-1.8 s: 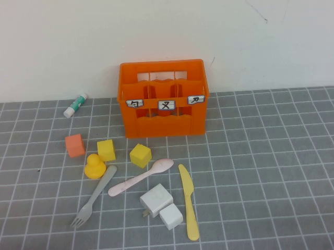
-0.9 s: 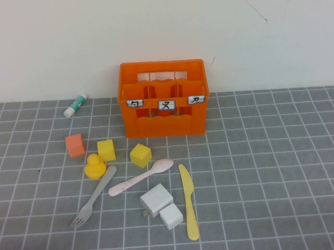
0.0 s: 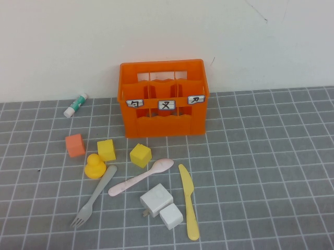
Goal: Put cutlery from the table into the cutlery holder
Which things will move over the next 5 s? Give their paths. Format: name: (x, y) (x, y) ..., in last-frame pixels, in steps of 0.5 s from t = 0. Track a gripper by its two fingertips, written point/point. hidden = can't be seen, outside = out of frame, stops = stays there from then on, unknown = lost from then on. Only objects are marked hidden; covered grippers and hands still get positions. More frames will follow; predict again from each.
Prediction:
robot's left gripper: outside outside outside outside (21, 195)/(21, 195) (70, 185)/(70, 185) (92, 165)/(104, 174) (97, 180)/(113, 190) (89, 181)/(103, 186) (102, 179)/(111, 185) (96, 182)/(106, 188)

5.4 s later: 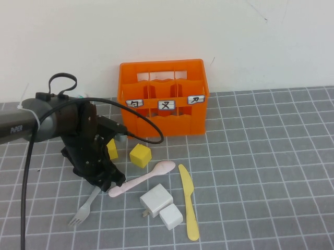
grey plastic fork: (93, 197) (92, 198) (94, 185) (103, 156) (111, 124) (102, 96) (102, 68) (134, 38) (147, 43) (154, 56) (162, 69)
robot's left gripper: (95, 182)/(105, 187) (102, 193)/(108, 196) (99, 168)/(105, 171) (115, 153)/(121, 156) (121, 105)/(128, 107) (92, 82)/(100, 83) (102, 47)/(111, 49) (137, 22)/(146, 24) (148, 25)/(156, 26) (160, 48)/(167, 49) (160, 56)/(168, 58)

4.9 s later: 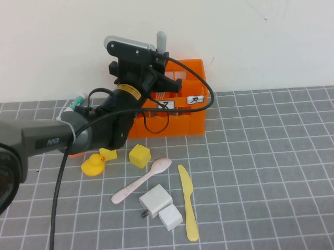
grey plastic fork: (161, 67) (166, 78) (171, 90) (173, 95) stops
pink plastic spoon: (143, 180) (143, 180) (143, 180) (143, 180) (143, 180) (142, 180) (140, 181) (138, 169) (138, 141) (134, 114) (132, 74)
robot's left gripper: (160, 56)/(167, 57) (153, 54)/(168, 57) (138, 71)/(149, 76) (125, 136)/(128, 138) (135, 167)/(147, 178) (139, 174)/(152, 185) (144, 179)/(147, 181) (141, 166)/(144, 168) (141, 131)/(144, 133) (126, 118)/(130, 120) (131, 72)/(135, 74)

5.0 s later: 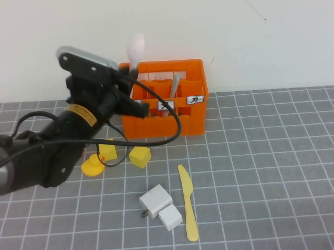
pink plastic spoon: (132, 74) (103, 39) (118, 60) (123, 80) (126, 96) stops
robot's left gripper: (131, 72)/(135, 74) (105, 39)/(109, 39) (119, 60)/(122, 60) (120, 61)/(138, 61) (118, 41)/(119, 42) (95, 106)/(95, 107) outside outside outside outside outside

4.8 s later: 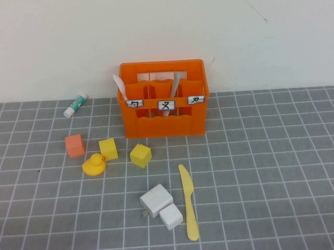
robot's right gripper: outside outside outside outside outside outside outside (293, 201)/(293, 201) (223, 187)/(223, 187) (195, 178)/(198, 177) (184, 185)/(197, 182)

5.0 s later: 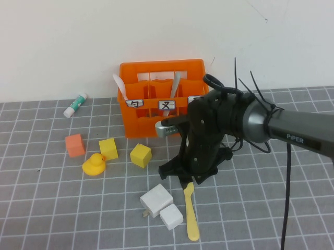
yellow plastic knife: (189, 203) (188, 203) (185, 198) (173, 170) (154, 106) (140, 40) (181, 22) (195, 30) (190, 57) (186, 83) (185, 92)
robot's right gripper: (184, 185)/(197, 182) (180, 201)/(193, 197) (183, 198)/(188, 196) (169, 167)/(174, 165) (151, 107)/(156, 105) (143, 45)/(148, 43) (178, 21)/(184, 20) (193, 33)/(198, 32) (194, 56)/(200, 55) (188, 43)/(202, 43) (224, 73)/(224, 73)

